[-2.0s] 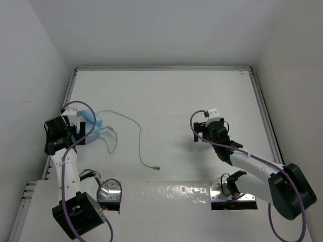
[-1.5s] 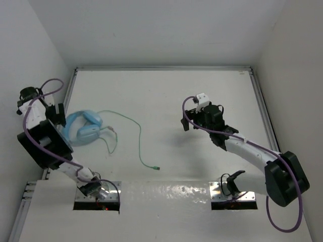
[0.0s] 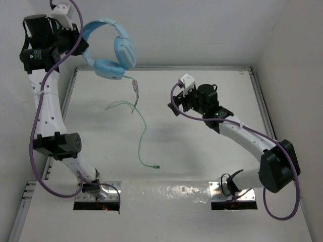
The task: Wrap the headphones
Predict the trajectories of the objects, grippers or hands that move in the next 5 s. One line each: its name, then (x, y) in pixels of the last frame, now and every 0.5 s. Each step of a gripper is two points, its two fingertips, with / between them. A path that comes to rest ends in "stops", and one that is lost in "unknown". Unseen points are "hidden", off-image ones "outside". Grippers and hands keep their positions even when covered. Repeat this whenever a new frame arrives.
light blue headphones: (110, 49) (106, 39) (107, 41) (108, 48) (137, 80) (152, 91) (154, 90) (148, 82) (140, 80) (149, 81) (156, 84)
green headphone cable: (135, 120) (139, 117) (140, 117) (142, 118) (149, 128) (164, 131) (172, 132) (172, 129) (162, 126) (157, 123) (155, 120)
robot's left gripper: (85, 44)/(85, 44) (82, 37)/(83, 37) (84, 43)/(85, 43) (84, 48)/(85, 47) (118, 79)/(118, 80) (135, 84)/(135, 85) (137, 82)/(139, 83) (127, 77)/(128, 77) (116, 79)/(117, 79) (128, 82)/(129, 81) (137, 90)/(137, 89)
robot's right gripper: (169, 104)/(180, 94) (151, 125)/(160, 114) (138, 108)/(150, 99) (139, 91)/(139, 91) (156, 79)/(156, 79) (177, 76)/(178, 76) (182, 75)/(182, 75) (173, 74)/(173, 74) (144, 82)/(144, 82) (134, 74)/(138, 76) (141, 74)/(158, 77)

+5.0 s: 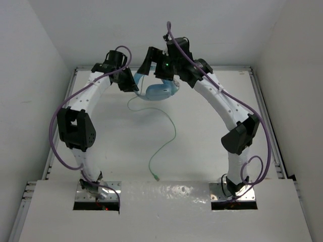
light blue headphones: (156, 85) (155, 74) (155, 63) (154, 60) (154, 58) (155, 60) (158, 71) (158, 101) (154, 100) (152, 94) (150, 88)
green headphone cable: (155, 120) (155, 118) (157, 115) (158, 114) (158, 114) (160, 113) (175, 105) (177, 98) (175, 99) (170, 102) (165, 105)
robot's left gripper: (137, 90)/(138, 90) (137, 85)/(138, 85) (132, 63)/(133, 62) (131, 59)/(132, 59) (133, 59)/(134, 59) (134, 59)/(135, 59) (140, 68)/(141, 68) (141, 93)/(142, 93) (137, 93)/(138, 93) (137, 90)/(137, 90) (133, 89)/(134, 89)
robot's right gripper: (139, 71)/(155, 75) (148, 90)/(164, 85) (169, 113)/(175, 105) (159, 107)/(168, 98) (152, 105)/(160, 97) (161, 100)/(161, 100) (197, 80)/(197, 80) (205, 61)/(205, 61) (199, 63)/(199, 63) (205, 72)/(205, 72) (194, 74)/(194, 74)

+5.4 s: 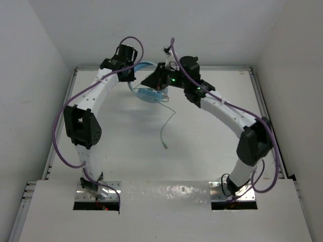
light blue headphones: (148, 83) (146, 71) (145, 54) (145, 47) (149, 45) (155, 46) (161, 65) (155, 84) (156, 98) (155, 96) (155, 91)
green headphone cable: (161, 107) (155, 101) (150, 90) (150, 83) (151, 82) (151, 77) (163, 73) (168, 80) (168, 87) (168, 88) (154, 91)
robot's left gripper: (128, 79)/(129, 79) (126, 75)/(127, 75) (123, 60)/(124, 59) (123, 52)/(124, 51) (126, 50)/(127, 50) (137, 52)/(138, 52) (144, 64)/(145, 64) (138, 77)/(139, 77) (139, 87)/(140, 88) (137, 83)/(138, 83) (137, 80)/(138, 80)
robot's right gripper: (141, 82)/(141, 82) (127, 83)/(128, 83) (127, 114)/(139, 108) (155, 124)/(163, 119) (168, 129)/(169, 129) (162, 112)/(162, 112) (189, 85)/(189, 85) (205, 70)/(205, 70) (203, 70)/(203, 70) (199, 76)/(199, 76) (151, 88)/(151, 88)

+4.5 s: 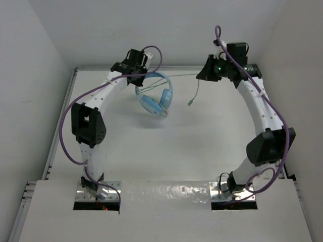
light blue headphones: (154, 95) (155, 90) (153, 82) (153, 73) (153, 78) (157, 83) (157, 84) (158, 84) (158, 84) (158, 86) (158, 87)
green headphone cable: (168, 88) (153, 92) (148, 85) (148, 77) (152, 79) (156, 83) (157, 84) (158, 84) (158, 84) (164, 83) (159, 84)
robot's left gripper: (137, 82)/(138, 82) (137, 80)/(138, 80) (136, 78)/(137, 78) (135, 73)/(136, 73) (135, 73)/(136, 74) (140, 78)/(141, 78) (140, 78)/(141, 78) (141, 78)/(142, 78) (140, 78)/(141, 78) stops
robot's right gripper: (198, 77)/(198, 77) (149, 88)/(149, 88) (138, 90)/(138, 90) (129, 99)/(137, 97) (166, 64)/(169, 64) (165, 66)/(169, 66) (164, 78)/(168, 79) (169, 82)/(171, 82) (167, 83)/(167, 83) (189, 71)/(189, 71) (179, 69)/(179, 69)

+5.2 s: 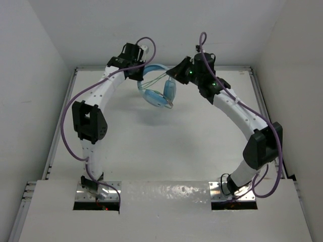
light blue headphones: (157, 87) (156, 85) (151, 82) (148, 79) (150, 74) (151, 66) (148, 64) (151, 85) (153, 105) (143, 104) (140, 86)
green headphone cable: (157, 85) (155, 86) (150, 82) (146, 79) (146, 77) (144, 72) (141, 72) (145, 87) (148, 105) (142, 102) (138, 91)
robot's left gripper: (140, 78)/(141, 79) (140, 75)/(141, 75) (133, 74)/(134, 74) (130, 66)/(131, 66) (132, 68)/(133, 68) (134, 66)/(135, 66) (127, 62)/(128, 62) (139, 75)/(140, 76) (149, 81)/(149, 82) (143, 87)/(143, 88) (112, 83)/(113, 83)
robot's right gripper: (169, 71)/(169, 71) (151, 79)/(151, 79) (142, 81)/(142, 81) (143, 75)/(143, 75) (136, 79)/(136, 80) (124, 101)/(131, 100) (136, 120)/(144, 114) (168, 59)/(172, 58) (187, 65)/(192, 66) (182, 79)/(187, 78) (158, 81)/(162, 80)

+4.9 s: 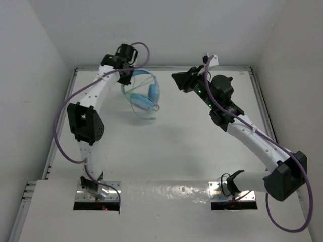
light blue headphones: (141, 91) (135, 72) (135, 54) (137, 53) (137, 61) (140, 87) (148, 94) (153, 89) (151, 87) (147, 87) (148, 89)
green headphone cable: (140, 95) (133, 79) (132, 62) (134, 61) (136, 66) (148, 72) (157, 77) (157, 78) (157, 77) (162, 77) (165, 81)
robot's left gripper: (123, 83)/(124, 83) (112, 73)/(113, 73) (111, 56)/(112, 56) (113, 57)/(114, 57) (113, 61)/(114, 61) (120, 80)/(121, 80) (132, 82)/(133, 82) (139, 73)/(140, 74) (132, 72)/(133, 73) (129, 73)/(130, 74) (131, 75)/(131, 76)
robot's right gripper: (173, 74)/(176, 73) (139, 107)/(146, 102) (136, 102)/(145, 94) (130, 98)/(140, 91) (130, 104)/(130, 104) (175, 54)/(175, 54) (184, 51)/(184, 51) (167, 55)/(167, 55) (182, 64)/(182, 64) (203, 64)/(203, 64) (210, 75)/(210, 75)

